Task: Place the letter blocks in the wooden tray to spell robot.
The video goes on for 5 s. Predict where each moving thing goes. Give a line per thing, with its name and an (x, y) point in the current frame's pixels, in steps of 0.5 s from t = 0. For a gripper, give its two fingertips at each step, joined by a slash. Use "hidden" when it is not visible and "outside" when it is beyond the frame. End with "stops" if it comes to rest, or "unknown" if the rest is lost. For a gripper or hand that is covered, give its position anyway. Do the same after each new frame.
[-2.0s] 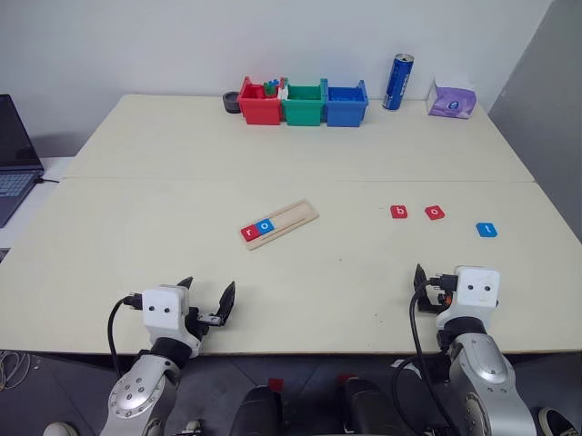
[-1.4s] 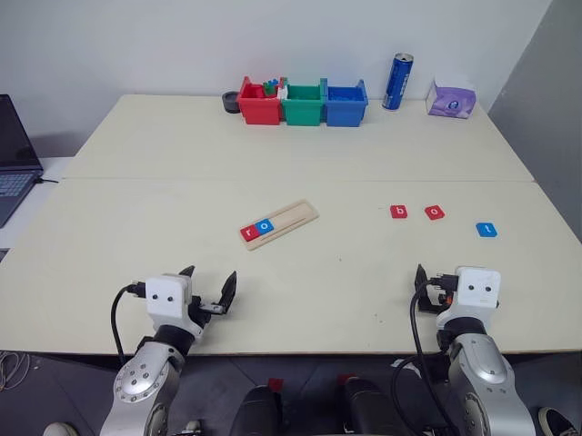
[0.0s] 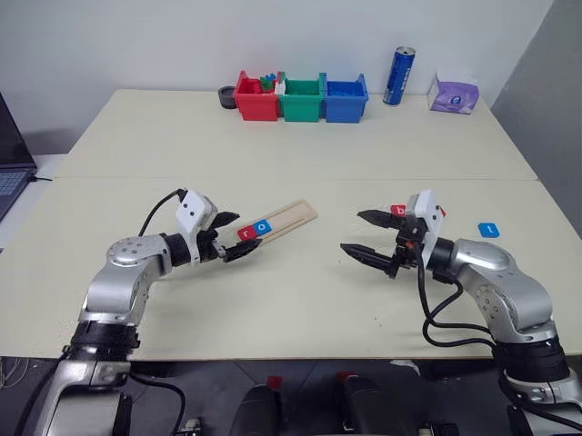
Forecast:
wooden tray: (279, 224) (279, 224) (280, 224) (280, 224) (296, 260) (295, 288) stops
red letter r block: (249, 233) (250, 233) (250, 233) (251, 233) (263, 263) (257, 284) stops
blue letter o block: (264, 226) (265, 226) (266, 226) (267, 225) (284, 259) (281, 284) stops
left gripper: (240, 215)/(262, 239) (246, 214)/(264, 238) (252, 217)/(268, 241) (257, 219)/(271, 243) (275, 248)/(281, 280) (275, 270)/(273, 306) (275, 264)/(274, 304) (261, 264)/(259, 303) (295, 203)/(308, 243) (306, 213)/(325, 248) (306, 217)/(326, 253)
right gripper: (340, 245)/(356, 213) (335, 244)/(352, 211) (331, 242)/(349, 209) (327, 242)/(346, 208) (331, 248)/(349, 214) (331, 266)/(346, 231) (330, 267)/(346, 231) (337, 263)/(356, 230) (379, 224)/(414, 209) (381, 217)/(419, 209) (388, 213)/(408, 211)

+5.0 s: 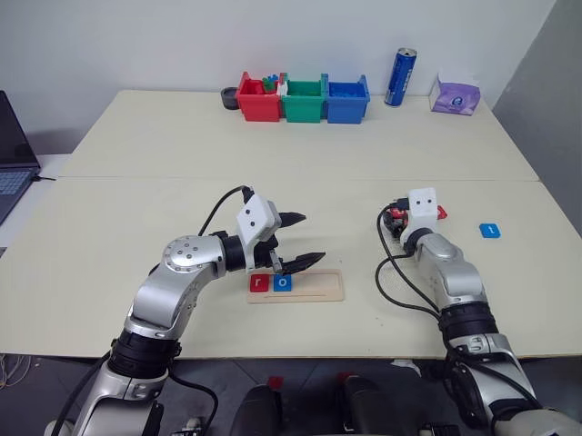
red letter b block: (398, 212) (402, 220) (385, 256) (376, 279) (377, 279) (378, 279) (363, 278) (337, 278) (311, 277) (305, 277) (303, 279)
left gripper: (306, 217)/(326, 253) (308, 217)/(327, 253) (307, 241)/(322, 284) (308, 252)/(320, 298) (311, 254)/(321, 301) (314, 257)/(322, 304) (298, 257)/(304, 303) (273, 256)/(278, 301) (248, 255)/(252, 300) (253, 253)/(257, 298) (255, 253)/(259, 297)
right gripper: (388, 213)/(408, 211) (392, 222)/(412, 218) (377, 259)/(395, 252) (356, 283)/(390, 266) (364, 292)/(383, 266) (371, 301)/(376, 266) (358, 297)/(361, 265) (333, 292)/(336, 266) (307, 286)/(312, 267) (301, 286)/(305, 266) (299, 289)/(302, 268)

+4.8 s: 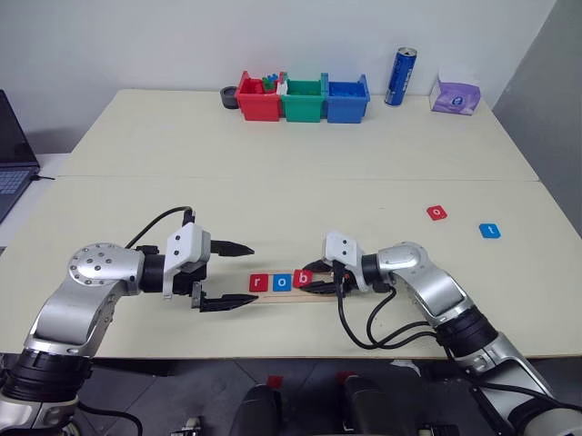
left gripper: (255, 253)/(259, 297) (255, 253)/(260, 297) (255, 253)/(260, 297) (257, 252)/(262, 296) (262, 252)/(266, 296) (263, 252)/(267, 296) (263, 252)/(267, 296) (274, 242)/(279, 286) (313, 215)/(324, 258) (353, 202)/(372, 240) (357, 198)/(377, 235)
right gripper: (299, 288)/(303, 268) (299, 291)/(302, 268) (298, 293)/(301, 269) (299, 293)/(303, 257) (298, 296)/(302, 275) (292, 294)/(294, 289) (292, 291)/(293, 288) (321, 266)/(329, 253) (370, 233)/(396, 215) (404, 215)/(443, 203) (413, 211)/(451, 205)

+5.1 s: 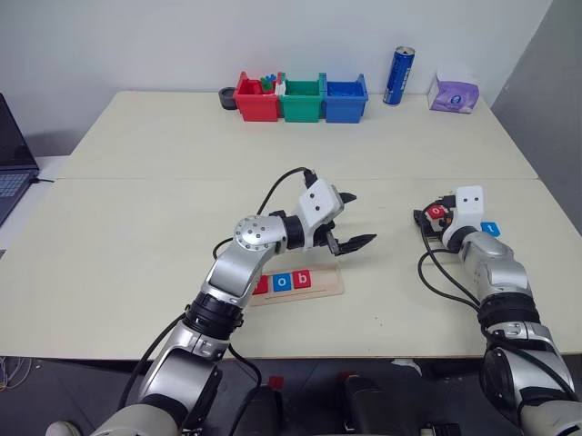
red letter o block: (436, 213) (438, 214) (389, 251) (375, 268) (375, 270) (373, 268) (373, 268) (370, 268) (329, 263) (326, 275) (320, 272)
left gripper: (356, 197)/(376, 234) (360, 199)/(378, 238) (332, 228)/(343, 273) (323, 235)/(333, 279) (323, 232)/(334, 277) (326, 232)/(336, 277) (325, 233)/(333, 279) (326, 233)/(335, 279) (272, 245)/(277, 291) (275, 244)/(280, 290) (277, 244)/(284, 290)
right gripper: (415, 211)/(452, 205) (427, 216)/(449, 210) (381, 256)/(399, 247) (355, 269)/(388, 255) (350, 252)/(375, 228) (358, 284)/(366, 250) (366, 287)/(372, 254) (368, 277)/(372, 260) (328, 272)/(331, 253) (326, 285)/(327, 265) (320, 282)/(321, 263)

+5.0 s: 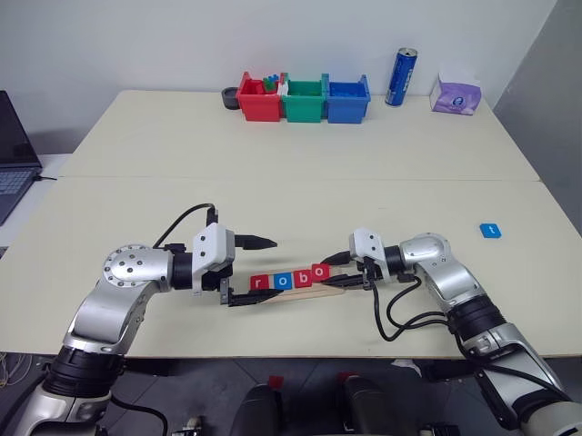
blue letter t block: (489, 231) (489, 231) (489, 231) (489, 231) hidden hidden (489, 231) (489, 229) (451, 233) (407, 251) (381, 265)
left gripper: (277, 244)/(284, 290) (277, 244)/(284, 290) (278, 243)/(284, 288) (279, 242)/(285, 288) (290, 240)/(294, 287) (343, 223)/(353, 269) (392, 209)/(407, 253) (390, 209)/(406, 253) (373, 210)/(386, 255) (333, 229)/(344, 274) (310, 237)/(320, 283)
right gripper: (320, 282)/(321, 263) (320, 284)/(320, 264) (319, 284)/(319, 264) (322, 293)/(320, 259) (345, 268)/(350, 231) (413, 238)/(435, 223) (476, 220)/(509, 224) (478, 226)/(500, 229) (439, 232)/(462, 233) (396, 250)/(419, 250) (368, 257)/(394, 254)

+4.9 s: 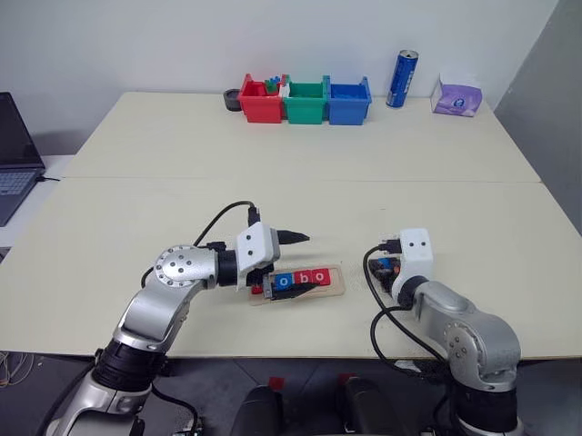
blue letter t block: (382, 264) (379, 266) (378, 266) (378, 266) (368, 269) (352, 273) (338, 275) stops
left gripper: (310, 238)/(319, 283) (311, 235)/(321, 280) (314, 234)/(324, 278) (316, 235)/(326, 280) (306, 239)/(315, 285) (289, 245)/(297, 291) (276, 249)/(283, 295) (276, 248)/(284, 295) (276, 248)/(285, 294) (277, 248)/(286, 293) (289, 244)/(297, 289)
right gripper: (369, 263)/(396, 263) (361, 237)/(385, 220) (366, 259)/(379, 230) (372, 281)/(376, 252) (365, 282)/(367, 257) (351, 284)/(352, 262) (341, 285)/(340, 265) (340, 284)/(339, 264) (340, 287)/(338, 261) (343, 292)/(340, 254) (347, 274)/(347, 260)

